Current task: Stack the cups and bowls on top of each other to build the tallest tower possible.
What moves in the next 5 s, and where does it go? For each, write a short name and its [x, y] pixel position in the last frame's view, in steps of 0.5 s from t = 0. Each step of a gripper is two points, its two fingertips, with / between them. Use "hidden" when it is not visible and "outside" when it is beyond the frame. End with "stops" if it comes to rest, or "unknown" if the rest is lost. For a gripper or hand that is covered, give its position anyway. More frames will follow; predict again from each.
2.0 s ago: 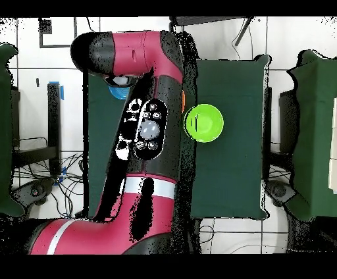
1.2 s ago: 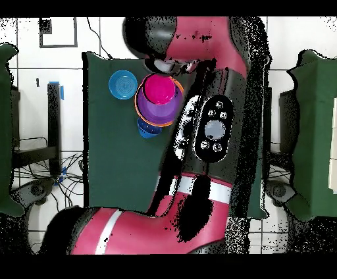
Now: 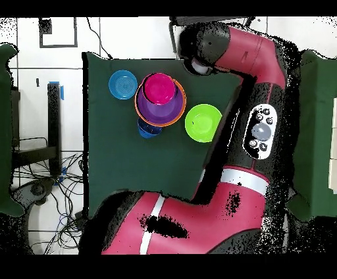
gripper: [205, 57]/[215, 64] [200, 70]/[208, 78] [203, 80]/[210, 89] [204, 98]/[210, 106] [204, 113]/[209, 121] [205, 113]/[211, 121] [208, 113]/[213, 122] [209, 113]/[214, 121] [209, 112]/[213, 121] [211, 107]/[215, 116] [213, 104]/[218, 113]

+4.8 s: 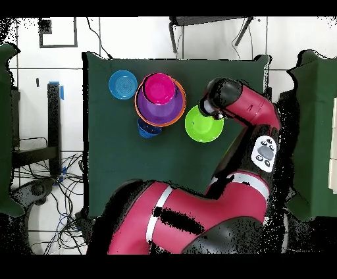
gripper: [213, 105]/[218, 114] [212, 104]/[217, 113] [211, 106]/[216, 115] [212, 104]/[217, 112] [213, 103]/[217, 111] [212, 101]/[217, 110] [212, 98]/[216, 106] [212, 96]/[217, 105] [214, 92]/[219, 101] [214, 94]/[218, 103] [211, 99]/[215, 108]

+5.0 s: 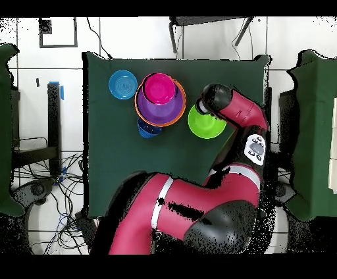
green bowl: [207, 120] [217, 124] [217, 125] [232, 113] [247, 99] [256, 84] [248, 81] [227, 81] [206, 80] [191, 78] [178, 77]
gripper: [211, 100]/[215, 108] [212, 106]/[212, 107] [213, 107]/[213, 108] [225, 100]/[225, 100] [239, 80]/[239, 80] [243, 67]/[243, 67] [233, 63]/[233, 63] [212, 68]/[212, 68] [186, 66]/[186, 66] [168, 62]/[168, 62] [157, 63]/[157, 63]

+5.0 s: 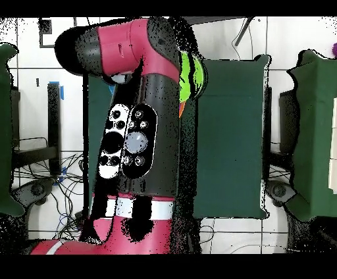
green bowl: [178, 77] [168, 81] [161, 85] [158, 88] [158, 90] [161, 89] [160, 89] [159, 90] [159, 89] [161, 86] [162, 84]
gripper: [156, 63]/[156, 63] [148, 69]/[148, 69] [142, 74]/[142, 74] [137, 78]/[137, 78] [141, 79]/[141, 79] [144, 77]/[144, 77] [144, 76]/[144, 76] [142, 77]/[142, 77] [143, 76]/[143, 76] [144, 73]/[144, 73] [145, 71]/[145, 71]

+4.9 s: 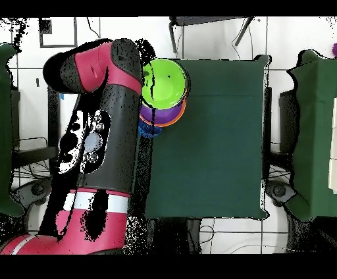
gripper: [145, 71]/[145, 71] [145, 72]/[145, 72] [146, 75]/[146, 75] [146, 75]/[146, 75] [145, 75]/[145, 75] [145, 75]/[145, 75] [145, 73]/[145, 73] [145, 74]/[145, 74] [140, 71]/[150, 74] [142, 70]/[152, 74] [144, 68]/[154, 72]

